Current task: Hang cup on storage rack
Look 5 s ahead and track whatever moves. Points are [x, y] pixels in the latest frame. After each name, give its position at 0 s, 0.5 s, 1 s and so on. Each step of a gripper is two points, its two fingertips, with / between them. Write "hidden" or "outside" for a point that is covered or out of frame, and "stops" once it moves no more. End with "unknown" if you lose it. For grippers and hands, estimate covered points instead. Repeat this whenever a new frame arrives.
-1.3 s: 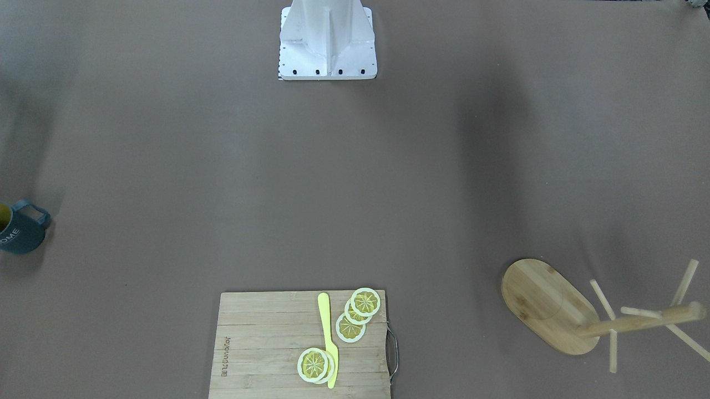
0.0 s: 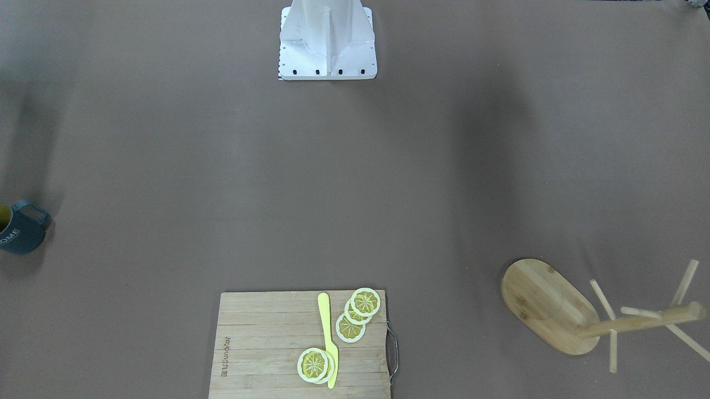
dark blue mug: [19, 227] [19, 227] [19, 227] [19, 227] [18, 227] [18, 228] [20, 228] [36, 233] [72, 237] [193, 238] [269, 213]
robot's right gripper: outside outside outside outside outside outside outside outside [30, 240]/[28, 240] [167, 239]/[166, 239] [256, 198]/[254, 198]

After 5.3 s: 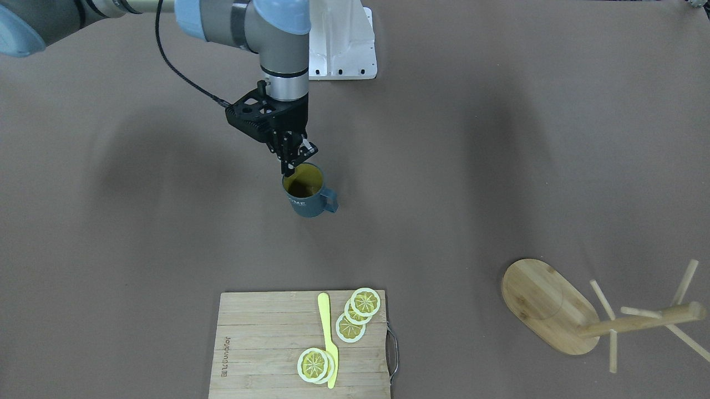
dark blue mug: [308, 192] [322, 191] [336, 190] [343, 190] stops
robot's left gripper: outside outside outside outside outside [674, 177]/[629, 155] [595, 191]/[553, 169] [500, 196]/[462, 174] [430, 207]/[396, 187] [398, 212]/[370, 193] [388, 207]/[363, 187]
robot's right gripper: [289, 175]/[287, 175] [321, 169]/[320, 168] [332, 173]/[328, 170] [336, 184]/[307, 164] [274, 207]/[234, 188] [159, 240]/[107, 230] [36, 232]/outside outside outside stops

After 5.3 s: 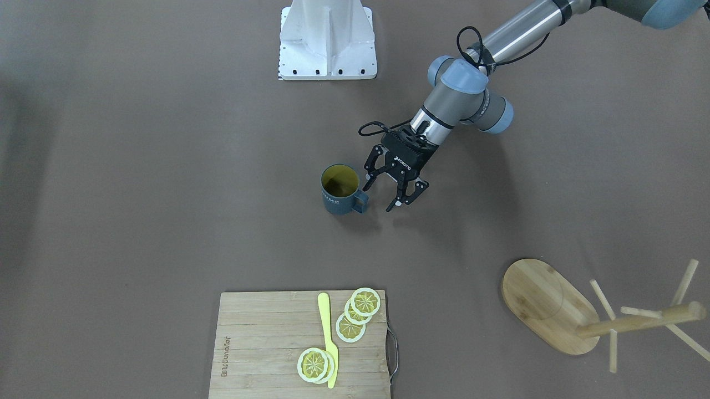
dark blue mug: [343, 190] [343, 190] [343, 190] [343, 190] [343, 190] [344, 192] [346, 198] [347, 203] [359, 215] [383, 235] [409, 245]
robot's left gripper: [387, 210]/[365, 191] [383, 211]/[365, 194] [378, 211]/[363, 198] [372, 213]/[359, 202] [368, 212]/[360, 205] [366, 212]/[358, 205] [362, 209]/[359, 207] [360, 213]/[358, 212] [373, 228]/[372, 227] [384, 234]/[383, 234] [417, 240]/[416, 240]

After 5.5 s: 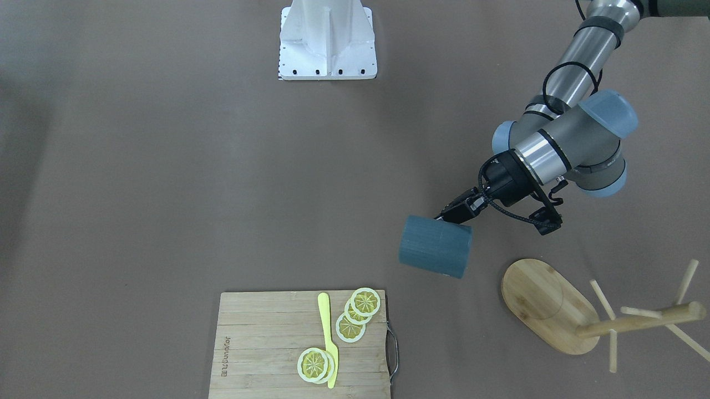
dark blue mug: [435, 246] [473, 254] [536, 284] [577, 302] [592, 307] [607, 311] [614, 315] [617, 319] [621, 323] [620, 320] [618, 316]
robot's left gripper: [428, 231]/[428, 231] [455, 235]/[456, 236] [499, 263]/[501, 264] [536, 280]/[538, 281] [545, 283]/[547, 284] [559, 290]/[561, 291] [569, 289]/[571, 290] [571, 289]/[574, 290] [558, 277]/[592, 293] [557, 263]/[606, 284] [555, 215]/[603, 229]

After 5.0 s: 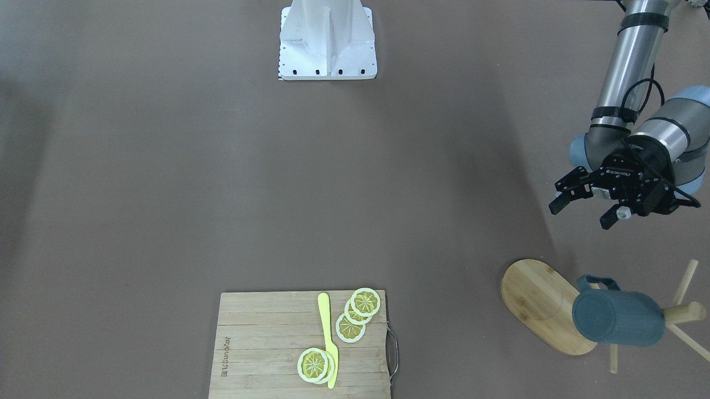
robot's left gripper: [553, 212]/[601, 224] [542, 171]/[571, 158] [561, 180]/[558, 143] [599, 193]/[573, 155] [660, 209]/[616, 177] outside/[685, 204] outside outside outside outside outside

